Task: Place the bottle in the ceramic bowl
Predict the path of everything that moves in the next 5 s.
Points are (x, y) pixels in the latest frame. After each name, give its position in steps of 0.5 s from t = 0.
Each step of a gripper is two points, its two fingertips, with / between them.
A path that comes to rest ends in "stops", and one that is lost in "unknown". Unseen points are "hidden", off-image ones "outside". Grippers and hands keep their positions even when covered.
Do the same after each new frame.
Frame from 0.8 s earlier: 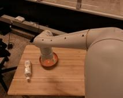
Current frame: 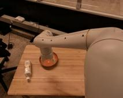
robot's right gripper: (43, 65)/(55, 63) (43, 64)/(55, 63) (43, 64)/(55, 63) (43, 65)/(55, 63) (32, 66)/(43, 62) (21, 68)/(33, 63) (19, 70)/(31, 65) (20, 71)/(31, 66) (21, 71)/(32, 66) (22, 71)/(32, 66) (26, 70)/(30, 68)

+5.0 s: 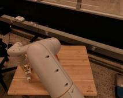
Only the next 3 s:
small white bottle: (28, 71) (27, 67) (32, 59) (42, 55) (44, 56) (46, 58) (48, 59)
robot's right gripper: (26, 70)/(30, 68) (26, 66)/(28, 65) (32, 58)/(34, 57) (42, 55)/(44, 54) (44, 55)/(52, 54) (42, 56)/(54, 55) (42, 56)/(54, 55)

